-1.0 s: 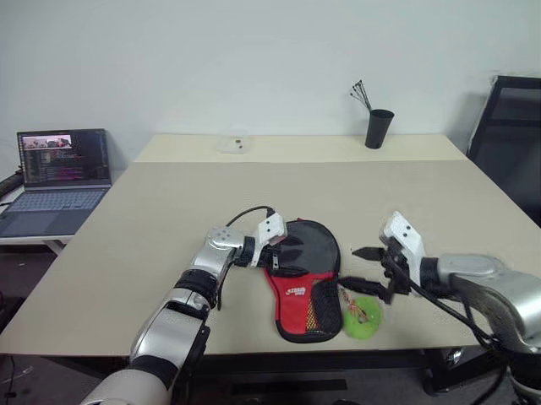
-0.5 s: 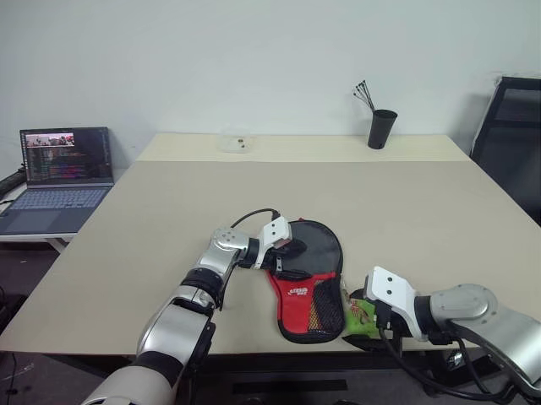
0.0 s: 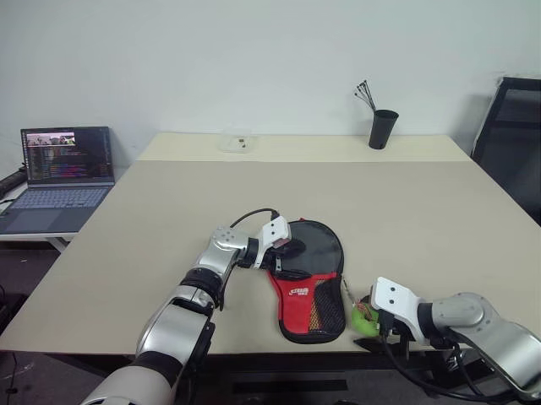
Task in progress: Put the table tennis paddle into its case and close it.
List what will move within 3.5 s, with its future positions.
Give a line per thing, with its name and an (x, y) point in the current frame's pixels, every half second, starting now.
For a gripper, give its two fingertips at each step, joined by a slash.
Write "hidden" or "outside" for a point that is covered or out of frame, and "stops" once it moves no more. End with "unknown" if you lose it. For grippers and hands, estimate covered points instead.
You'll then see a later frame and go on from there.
green plush zipper charm: (369, 318) (364, 307) (367, 324) (370, 347) (365, 365) (355, 365) (345, 366) (341, 369)
left gripper: (306, 246)/(312, 275) (304, 248)/(309, 277) (306, 249)/(313, 277) (309, 250)/(317, 277) (310, 250)/(318, 278) (308, 250)/(317, 278) (302, 243)/(310, 272) (292, 232)/(301, 264)
right gripper: (360, 300)/(353, 341) (359, 300)/(354, 311) (364, 317)/(360, 328) (367, 341)/(365, 352) (364, 358)/(361, 371) (357, 323)/(352, 348) (359, 252)/(347, 284) (365, 223)/(347, 245)

